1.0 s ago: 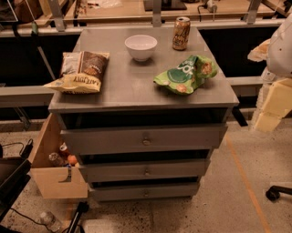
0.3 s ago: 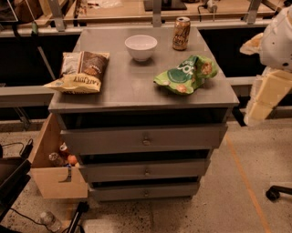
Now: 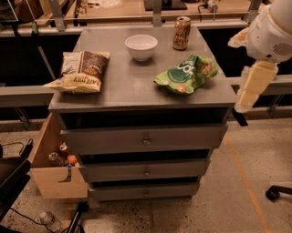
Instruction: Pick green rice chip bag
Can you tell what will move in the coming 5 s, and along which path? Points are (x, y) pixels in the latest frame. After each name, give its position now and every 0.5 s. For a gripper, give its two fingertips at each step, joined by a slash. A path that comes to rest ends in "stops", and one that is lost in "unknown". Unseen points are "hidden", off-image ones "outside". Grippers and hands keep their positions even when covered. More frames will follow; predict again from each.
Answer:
green rice chip bag: (187, 75) (187, 75) (187, 75) (187, 75) (187, 75) (187, 75) (187, 75) (185, 76) (183, 77) (184, 75) (192, 68)
robot gripper: (229, 44)/(240, 111) (214, 37)/(234, 98) (204, 33)/(233, 92) (199, 34)/(229, 91) (194, 38)/(226, 90) (190, 42)/(224, 91) (189, 50)/(224, 93) (188, 58)/(215, 93) (190, 64)/(205, 88) (194, 63)/(205, 85) (202, 55)/(212, 78)

